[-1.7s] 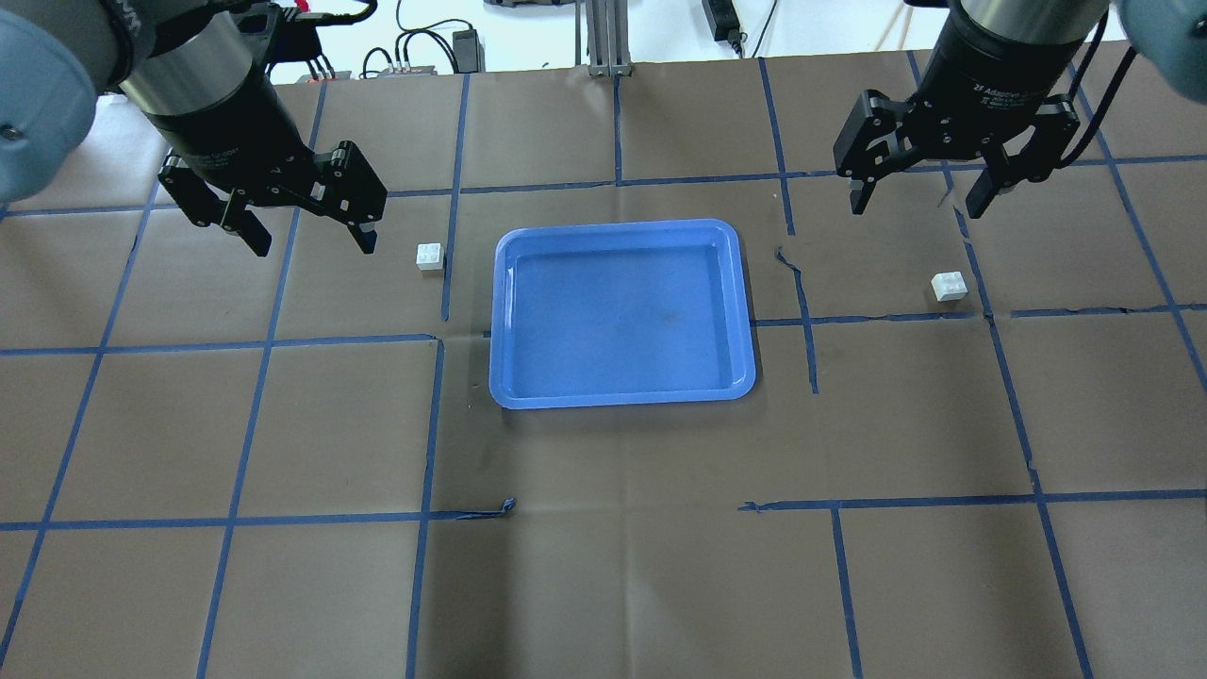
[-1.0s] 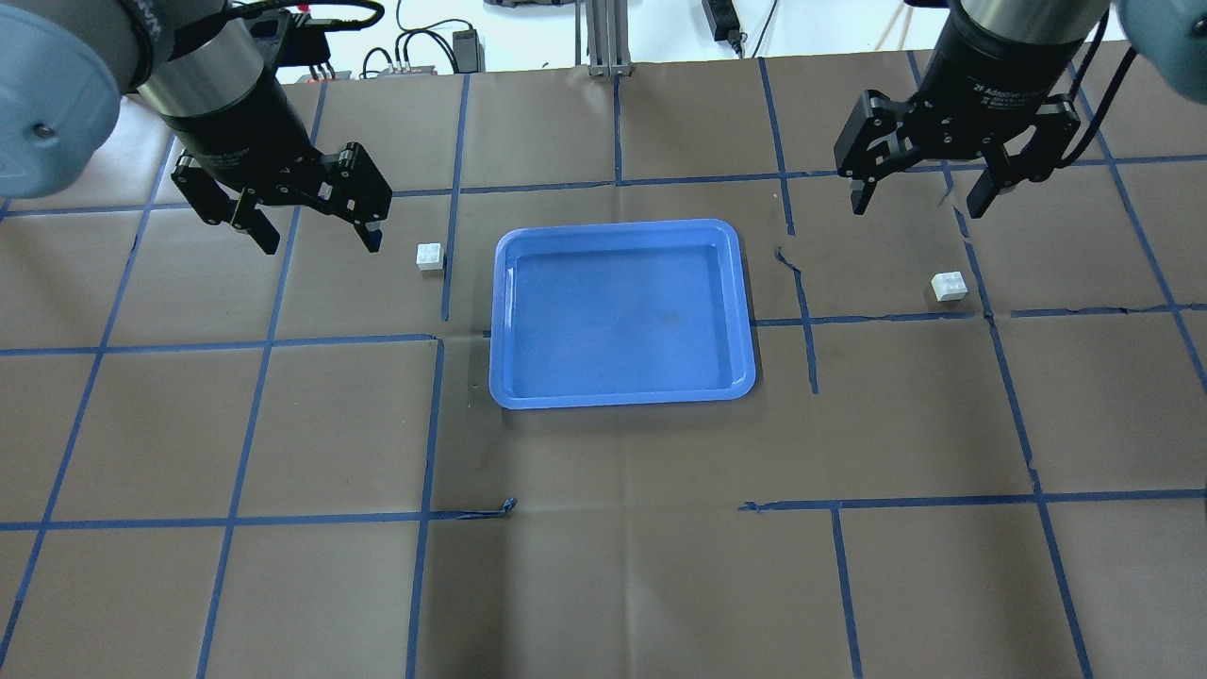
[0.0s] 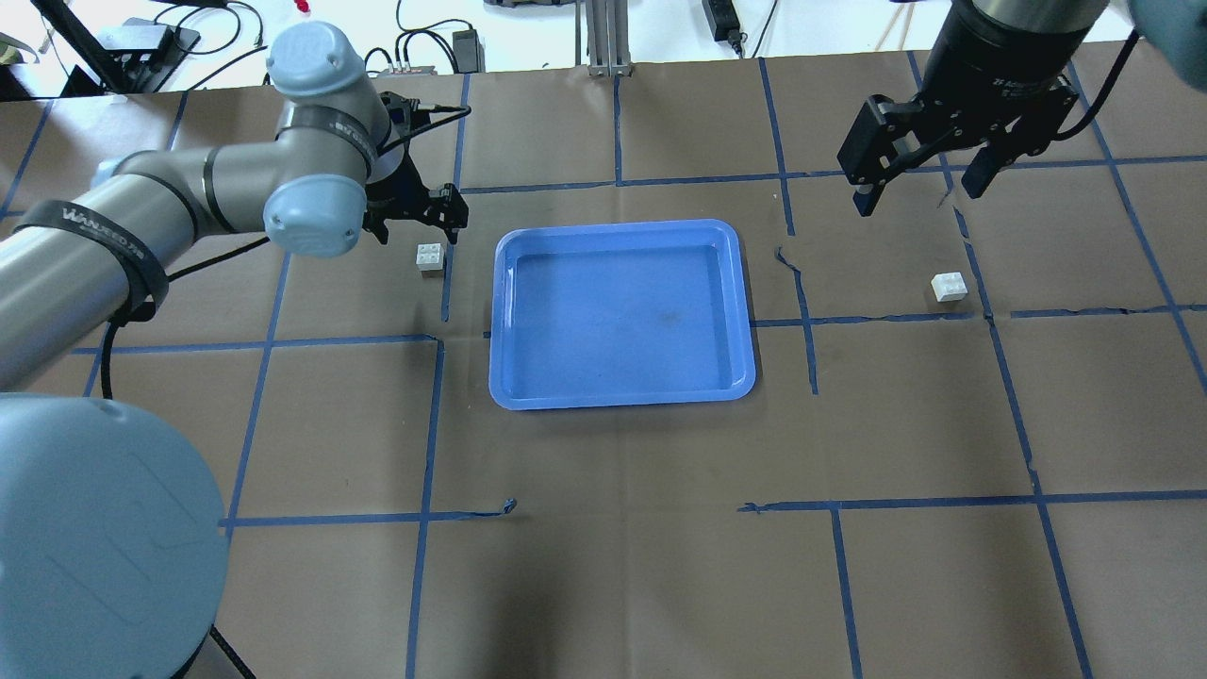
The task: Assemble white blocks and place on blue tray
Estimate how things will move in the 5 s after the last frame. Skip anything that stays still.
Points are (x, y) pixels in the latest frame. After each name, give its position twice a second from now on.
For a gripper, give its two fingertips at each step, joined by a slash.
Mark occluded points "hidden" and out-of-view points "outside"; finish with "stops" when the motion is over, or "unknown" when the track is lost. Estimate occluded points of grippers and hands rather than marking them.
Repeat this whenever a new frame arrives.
white block: (430, 257) (430, 257) (430, 257) (427, 253) hidden hidden (597, 287) (609, 315) (613, 334) stops
robot's left gripper: (387, 236)/(450, 236) (399, 263)/(458, 263) (399, 262)/(456, 262) (418, 260)/(441, 260) (425, 249)/(448, 253) (513, 245)/(528, 263) (587, 278)/(590, 301) (600, 305)/(600, 328) (605, 324)/(605, 347) (606, 329)/(606, 351) (604, 329)/(605, 361)
robot's right gripper: (865, 209)/(963, 193) (887, 224)/(950, 171) (974, 219)/(988, 148) (1105, 216)/(1073, 148) (1084, 203)/(1050, 140) (1056, 210)/(1026, 148) (1012, 242)/(987, 183) (975, 277)/(954, 220) (966, 294)/(945, 238) (963, 309)/(941, 254) (958, 308)/(942, 266)

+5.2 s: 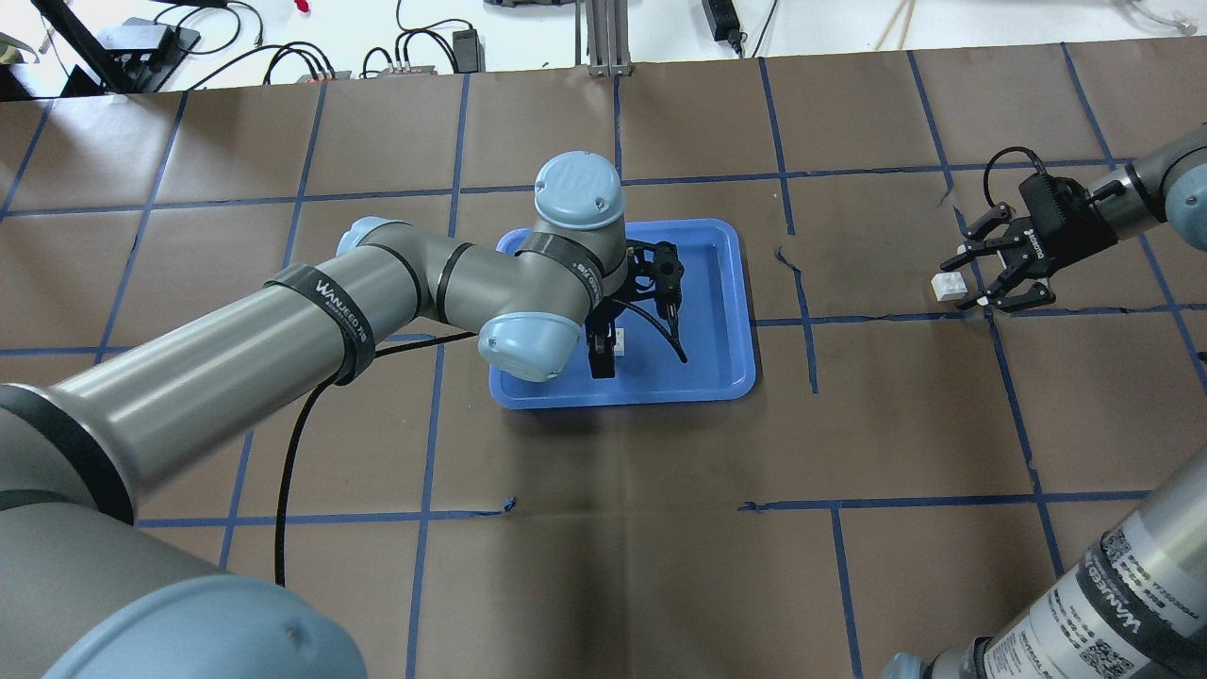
white block: (949, 287) (951, 284) (955, 267) (930, 241) (828, 250) (749, 261) (685, 287) (663, 306) (656, 322) (649, 333) (645, 331)
robot's left gripper: (602, 309)/(605, 364) (579, 271)/(584, 336) (504, 261)/(510, 334) (445, 269)/(470, 343) (361, 228)/(440, 265) (299, 207)/(395, 214) (292, 216)/(391, 217) stops
robot's right gripper: (960, 306)/(945, 268) (957, 297)/(948, 274) (967, 278)/(959, 256) (940, 249)/(932, 225) (833, 263)/(826, 239) (750, 274)/(747, 250) (680, 297)/(682, 273) (659, 334)/(661, 310) (654, 344)/(656, 320) stops

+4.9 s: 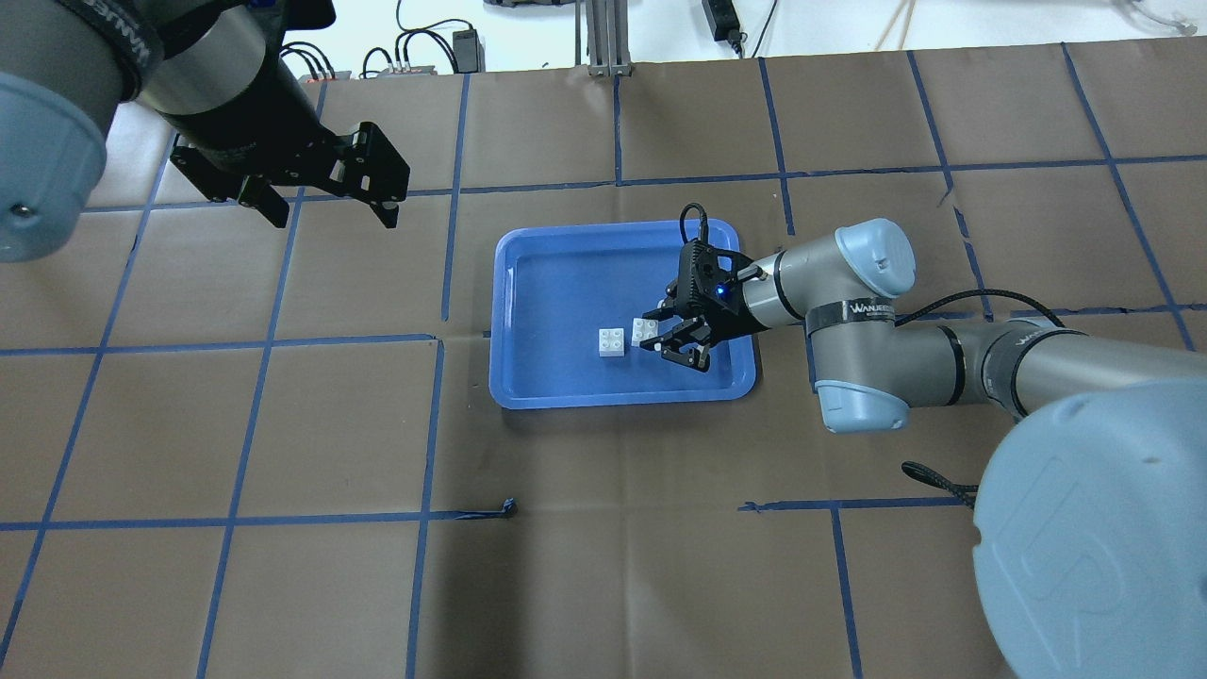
robot's right gripper: (647, 344)/(649, 320) (644, 341)/(646, 318) (636, 348)/(639, 325) (637, 352)/(639, 329) (636, 354)/(638, 331) (635, 354)/(637, 331) (635, 354)/(637, 331) (634, 357)/(636, 329) (634, 359)/(638, 327) (635, 355)/(641, 312) (654, 321)/(663, 263)

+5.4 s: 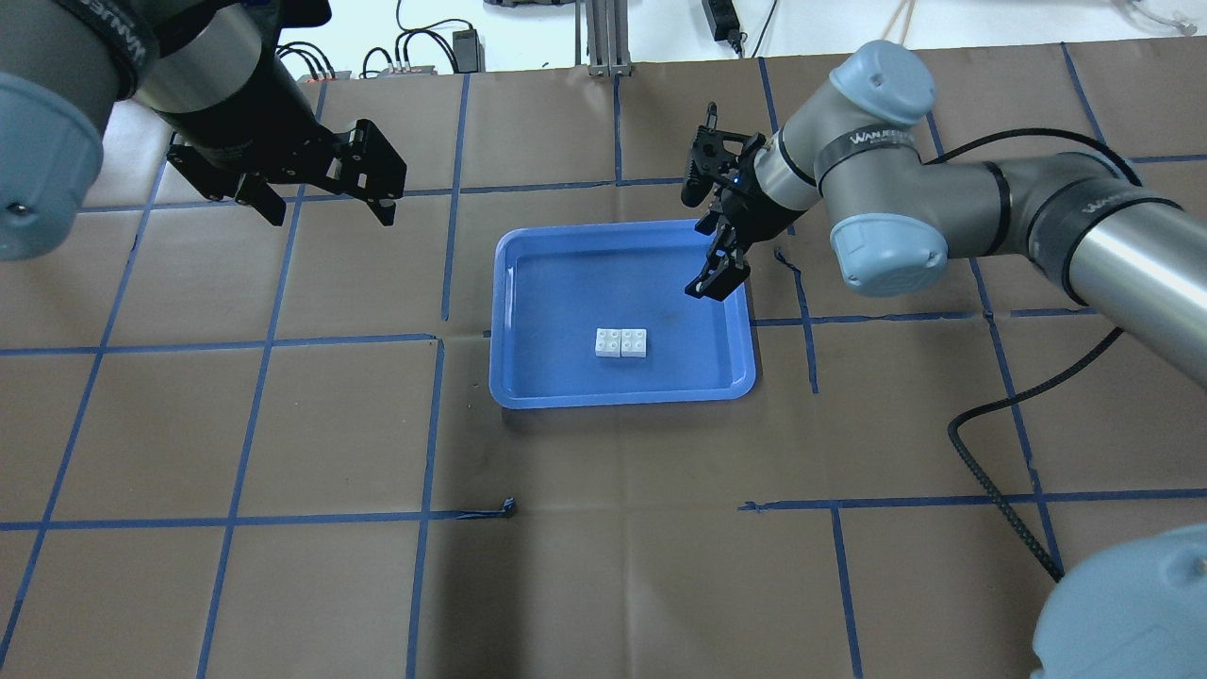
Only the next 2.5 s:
robot's right gripper: (694, 291)/(704, 234) (772, 247)/(797, 194) (841, 189)/(908, 153) (865, 167)/(964, 162) (867, 169)/(974, 172) (861, 170)/(968, 175)

